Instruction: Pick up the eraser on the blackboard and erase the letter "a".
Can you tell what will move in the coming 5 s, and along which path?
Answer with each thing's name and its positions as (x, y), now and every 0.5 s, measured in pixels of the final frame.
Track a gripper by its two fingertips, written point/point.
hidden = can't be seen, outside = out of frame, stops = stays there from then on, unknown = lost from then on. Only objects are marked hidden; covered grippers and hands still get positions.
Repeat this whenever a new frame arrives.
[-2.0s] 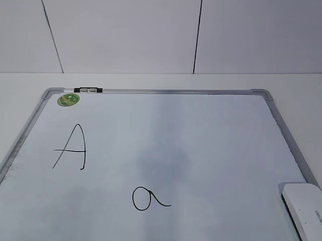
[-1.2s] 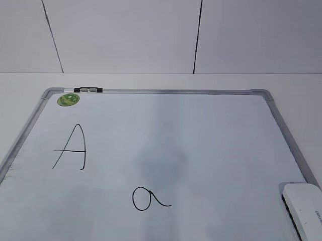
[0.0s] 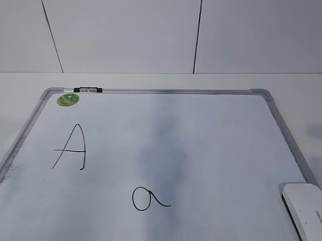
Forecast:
left gripper: outside outside (7, 145)/(0, 144) (15, 145)/(2, 143) (16, 147)/(4, 145) (16, 149)/(6, 148) (16, 150)/(8, 149) stops

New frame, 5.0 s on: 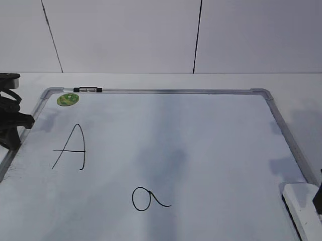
white whiteboard eraser: (314, 221) (314, 221) (314, 221) (314, 221) (314, 221) (314, 221) (314, 220) (311, 210) (279, 188) (228, 197) (178, 206)
right gripper: (319, 214)/(321, 210) (317, 210)/(321, 206) (317, 209)/(321, 205) (301, 216)/(321, 211) (295, 222)/(321, 217) (295, 229)/(321, 223) (295, 229)/(321, 223) (292, 215)/(321, 210) (257, 187)/(302, 181) (206, 201)/(248, 188) (156, 215)/(194, 195)

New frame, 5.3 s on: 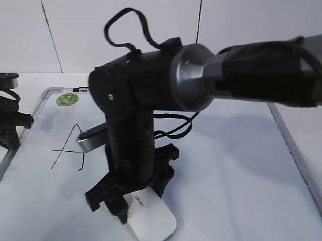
white whiteboard eraser: (145, 212) (157, 196) (188, 163) (155, 189) (125, 219) (126, 213) (159, 186) (200, 154) (247, 141) (278, 142) (282, 140)
right gripper: (124, 224)/(159, 200) (136, 206)/(171, 186) (168, 165)/(202, 156) (136, 196)/(169, 174) (104, 237)/(137, 206) (105, 229)/(138, 200) (139, 196)/(172, 175) (181, 157)/(215, 145) (227, 141)/(263, 136) (260, 142)/(297, 139) (264, 140)/(301, 137)

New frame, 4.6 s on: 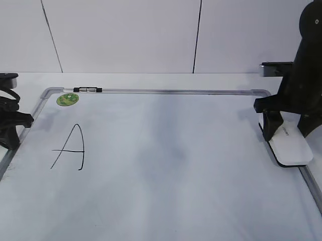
white whiteboard eraser: (285, 140) (281, 140) (278, 143) stops
left gripper: (14, 150)/(10, 149) (15, 150)/(10, 149) (15, 150)/(10, 149) (15, 150)/(10, 149) (15, 150)/(10, 149) (14, 150)/(10, 149) (14, 150)/(10, 149) (14, 150)/(10, 149) (12, 142)/(8, 142) (8, 132)/(6, 132) outside
right gripper: (267, 141)/(304, 138) (263, 140)/(299, 137) (260, 144)/(296, 141) (260, 146)/(295, 143) (260, 144)/(295, 142) (262, 125)/(298, 126) (265, 90)/(302, 94) (268, 55)/(306, 63) (289, 71)/(313, 78) (316, 108)/(321, 112) outside

